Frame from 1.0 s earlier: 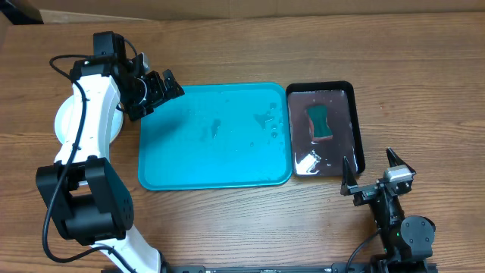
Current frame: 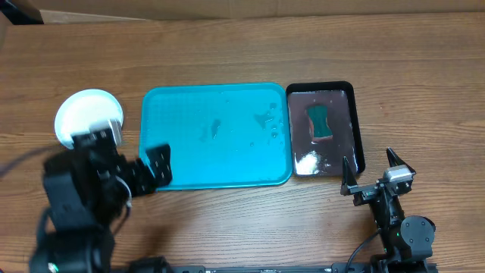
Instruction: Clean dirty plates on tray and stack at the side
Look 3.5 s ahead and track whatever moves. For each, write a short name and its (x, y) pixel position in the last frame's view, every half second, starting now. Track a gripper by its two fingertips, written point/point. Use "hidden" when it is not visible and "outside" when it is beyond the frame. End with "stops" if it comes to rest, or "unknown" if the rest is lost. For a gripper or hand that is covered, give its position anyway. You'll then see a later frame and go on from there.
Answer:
robot's left gripper: (127, 159)/(167, 148) (111, 141)/(159, 145) (117, 148)/(160, 150) (133, 162)/(170, 158) stops

